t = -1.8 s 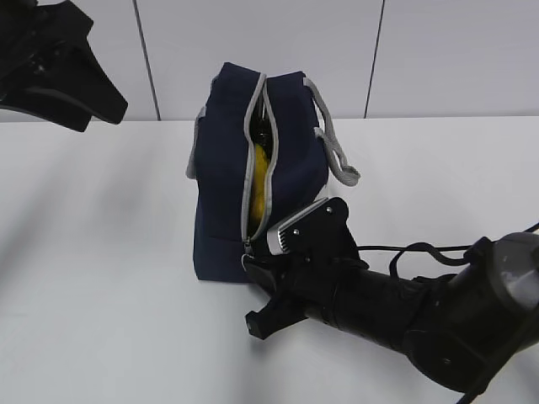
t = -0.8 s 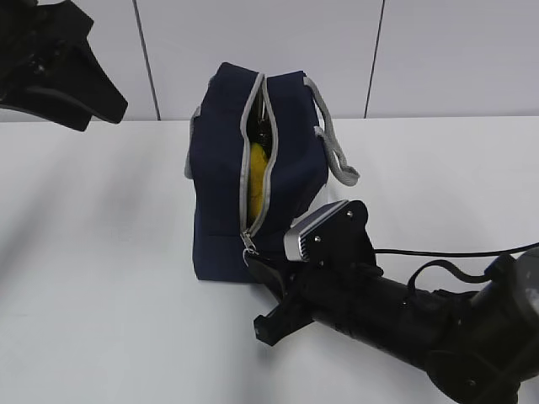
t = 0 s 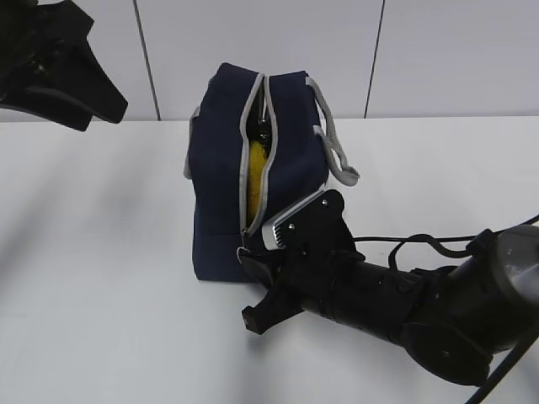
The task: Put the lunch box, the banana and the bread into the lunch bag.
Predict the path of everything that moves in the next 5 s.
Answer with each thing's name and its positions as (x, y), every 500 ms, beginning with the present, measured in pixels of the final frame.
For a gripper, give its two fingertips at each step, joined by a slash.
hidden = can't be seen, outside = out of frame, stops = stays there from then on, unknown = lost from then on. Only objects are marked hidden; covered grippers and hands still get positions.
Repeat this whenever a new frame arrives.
robot's left gripper: (94, 120)/(121, 114) (94, 121)/(121, 114) (95, 121)/(122, 114) (99, 121)/(125, 113) (101, 117)/(127, 109) (102, 115)/(128, 107) stops
robot's right gripper: (246, 262)/(246, 262) (242, 254)/(242, 254) (253, 256)/(253, 256) (246, 255)/(246, 255) (258, 250)/(258, 250) (250, 251)/(250, 251) (254, 258)/(254, 258) (254, 259)/(254, 259) stops

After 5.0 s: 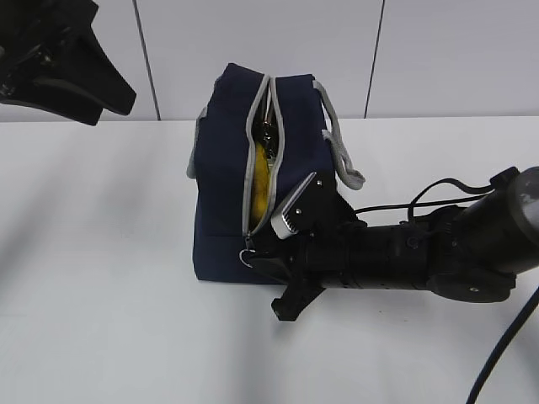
robot's right gripper: (253, 263)/(255, 260) (254, 269)/(256, 266) (251, 266)/(252, 263) (249, 264)/(249, 264) (249, 261)/(249, 261) (249, 265)/(249, 265) (249, 250)/(249, 250) (246, 228)/(246, 228) (247, 206)/(247, 206) (252, 208)/(252, 208) (248, 164)/(248, 164)

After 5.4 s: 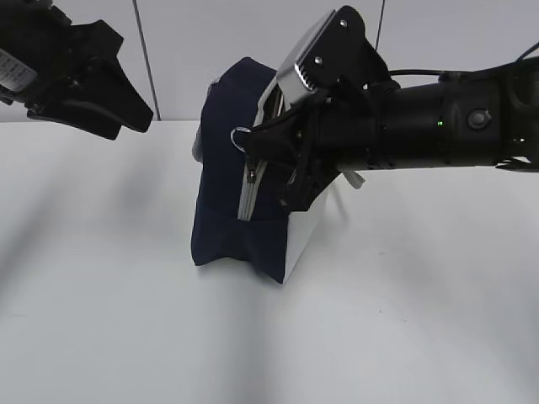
navy lunch bag with grey zipper: (262, 169) (261, 169) (261, 169) (260, 167) (260, 163) (260, 155) stops
robot's left gripper: (124, 130)/(149, 123) (157, 139)/(178, 133) (169, 135)/(188, 131) (171, 133)/(190, 129) (177, 125)/(195, 120) (180, 125)/(198, 121) (204, 128)/(220, 123) (212, 118)/(225, 114) (215, 115)/(228, 111) (222, 121)/(230, 118) (226, 122)/(227, 121)
robot's right gripper: (250, 141)/(250, 141) (253, 121)/(253, 121) (251, 104)/(251, 104) (251, 80)/(251, 80) (258, 67)/(258, 67) (261, 48)/(261, 48) (269, 49)/(269, 49) stops

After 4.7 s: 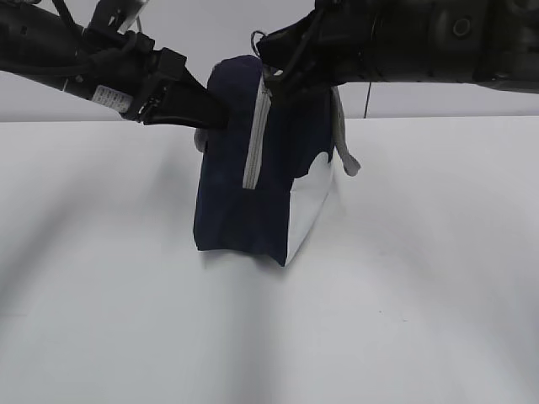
navy lunch bag with grey zipper: (264, 157) (264, 157) (263, 159) (261, 162) (258, 165) (256, 166) (255, 167) (255, 169) (253, 171) (249, 177) (250, 189)
robot's left gripper: (223, 122)/(230, 119) (227, 121)/(227, 121) (227, 125)/(228, 125) (221, 143)/(221, 143) (216, 153)/(216, 153) (210, 163)/(211, 163) (210, 163)/(210, 163) (207, 166)/(208, 166) (206, 168)/(206, 168) (189, 189)/(189, 189) (199, 208)/(200, 208)
robot's right gripper: (269, 48)/(269, 48) (265, 38)/(265, 38) (264, 26)/(264, 26) (257, 21)/(257, 21) (264, 17)/(264, 17) (243, 29)/(243, 29) (262, 31)/(262, 31) (269, 32)/(269, 32) (272, 36)/(272, 36) (270, 51)/(270, 51) (269, 68)/(269, 68)

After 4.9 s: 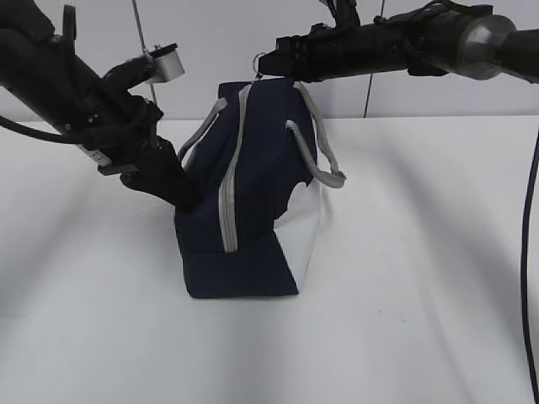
robot's left gripper: (198, 207)/(198, 207) (196, 191)/(200, 193) (196, 93)/(213, 92) (216, 76)/(234, 70) (225, 91)/(240, 84) (232, 87)/(234, 87) (233, 79)/(234, 79) (243, 74)/(244, 74) (248, 74)/(248, 74) stops
robot's right gripper: (270, 66)/(270, 66) (269, 71)/(269, 71) (269, 74)/(269, 74) (268, 74)/(268, 74) (268, 75)/(268, 75) (268, 75)/(268, 75) (268, 65)/(268, 65) (277, 67)/(277, 67) (275, 89)/(275, 89) (275, 99)/(275, 99) (277, 106)/(277, 106)

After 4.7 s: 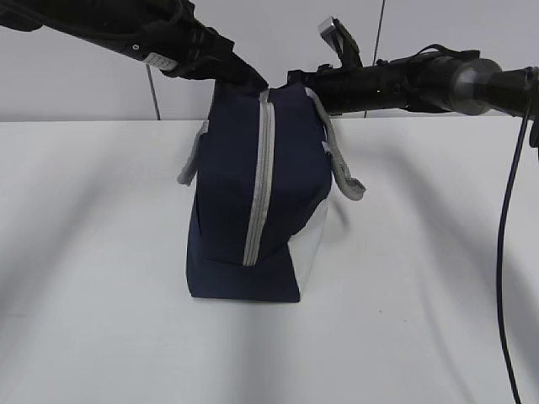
robot's left gripper: (249, 73)/(250, 73) (249, 73)/(250, 73) (243, 67)/(254, 67) (176, 25)/(198, 16) outside outside outside stops
robot's right gripper: (276, 102)/(276, 102) (277, 105)/(277, 105) (271, 82)/(286, 85) outside outside (335, 6)/outside (334, 7)/outside (347, 21)/(384, 10) (386, 108)/(422, 96) (427, 153)/(465, 139) (445, 184)/(481, 163)

